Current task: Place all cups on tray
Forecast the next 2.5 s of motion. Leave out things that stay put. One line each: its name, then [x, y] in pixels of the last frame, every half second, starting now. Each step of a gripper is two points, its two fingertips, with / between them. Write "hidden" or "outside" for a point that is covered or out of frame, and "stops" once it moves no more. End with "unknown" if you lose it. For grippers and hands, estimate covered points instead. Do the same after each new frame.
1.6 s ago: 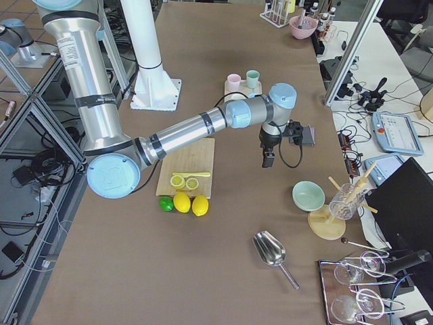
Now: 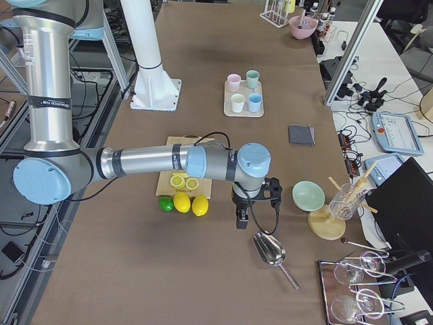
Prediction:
robot's right gripper: [239, 200]/[239, 224] [244, 198]/[245, 223] [246, 198]/[247, 223] [247, 197]/[248, 222] stops

